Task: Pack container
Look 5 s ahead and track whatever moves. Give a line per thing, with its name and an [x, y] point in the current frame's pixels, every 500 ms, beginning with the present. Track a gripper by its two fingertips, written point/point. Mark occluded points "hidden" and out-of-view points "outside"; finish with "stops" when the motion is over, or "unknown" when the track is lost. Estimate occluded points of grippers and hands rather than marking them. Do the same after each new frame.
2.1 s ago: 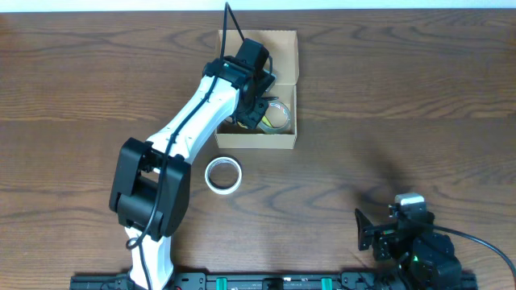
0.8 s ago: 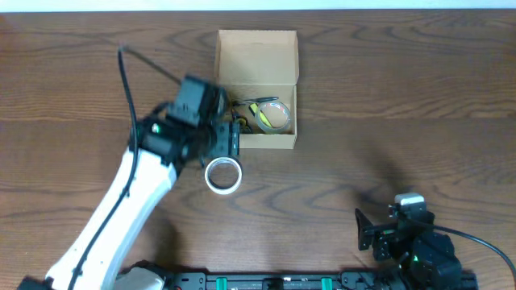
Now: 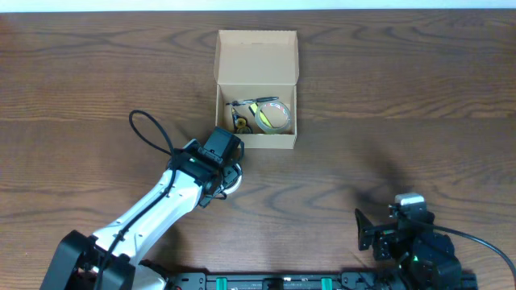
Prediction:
white tape roll: [223, 175] [227, 172] [231, 169] [226, 173] [219, 177] [222, 116] [247, 103] [255, 107] [256, 112] stops
robot's left gripper: [208, 190]/[230, 171] [207, 197]/[230, 170] [220, 184]/[225, 177] [214, 202]/[215, 201] [203, 186]/[204, 185] [200, 110]/[201, 110] [231, 96]/[232, 96] [241, 98]/[242, 98] [238, 96]/[250, 104] [232, 91]/[263, 108] [219, 75]/[257, 93]

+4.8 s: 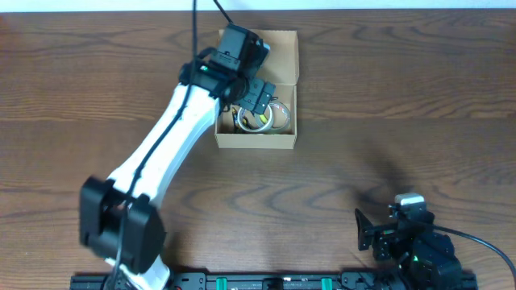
robot's left gripper: [231, 78]/[265, 95] [213, 77]/[254, 94] [213, 82]/[253, 98] [183, 81]/[226, 85] [139, 61]/[179, 53] [169, 60]/[169, 60] [203, 70]/[203, 70] [216, 70]/[217, 69] [228, 70]/[228, 70] [226, 58]/[226, 57] [222, 60]/[223, 59]
robot's right gripper: [357, 211]/[400, 204] [357, 211]/[400, 204] [361, 205]/[404, 199] [351, 153]/[399, 139] [335, 73]/[365, 67] [360, 60]/[360, 60] [328, 70]/[328, 70] [308, 76]/[308, 76] [299, 63]/[299, 63] [291, 46]/[291, 46] [292, 46]/[292, 46]

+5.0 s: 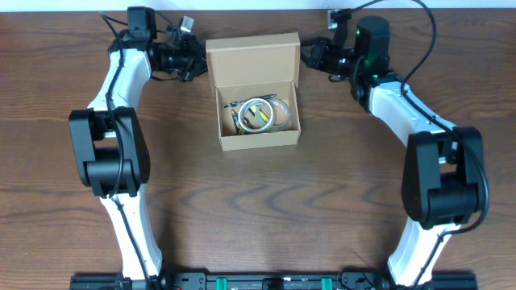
cardboard box with hinged lid: [255, 91] [251, 112] [251, 116] [251, 116] [254, 111] [257, 104] stops
robot's left gripper: [222, 60]/[223, 59] [210, 69]/[210, 68] [193, 65]/[194, 65] [177, 64]/[177, 64] [182, 65]/[183, 65] [163, 68]/[201, 63] [157, 68]/[198, 63] [138, 58]/[185, 53] [101, 127]/[158, 123] [90, 233]/[144, 223] [71, 227]/[127, 212]
robot's right gripper: [292, 46]/[292, 46] [284, 63]/[284, 63] [259, 98]/[259, 98] [250, 123]/[250, 123] [250, 128]/[250, 128] [230, 128]/[262, 111] [252, 96]/[288, 76] [350, 107]/[393, 86] [363, 137]/[407, 118] stops

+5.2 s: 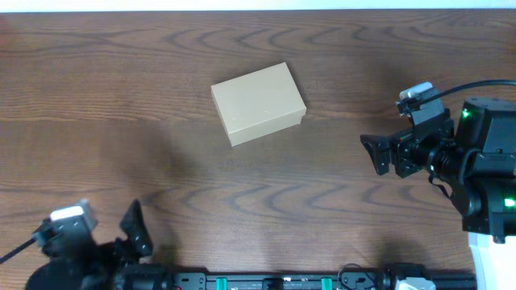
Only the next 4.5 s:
robot's left gripper: [86, 209]/[139, 198] [119, 205]/[164, 202] [128, 207]/[170, 208] [128, 205]/[169, 201] stops
robot's right gripper: [362, 137]/[406, 118] [362, 137]/[406, 118] [362, 137]/[406, 118] [362, 137]/[406, 118] [362, 137]/[406, 118] [362, 150]/[404, 132] [357, 187]/[399, 169] [356, 192]/[397, 186] stops

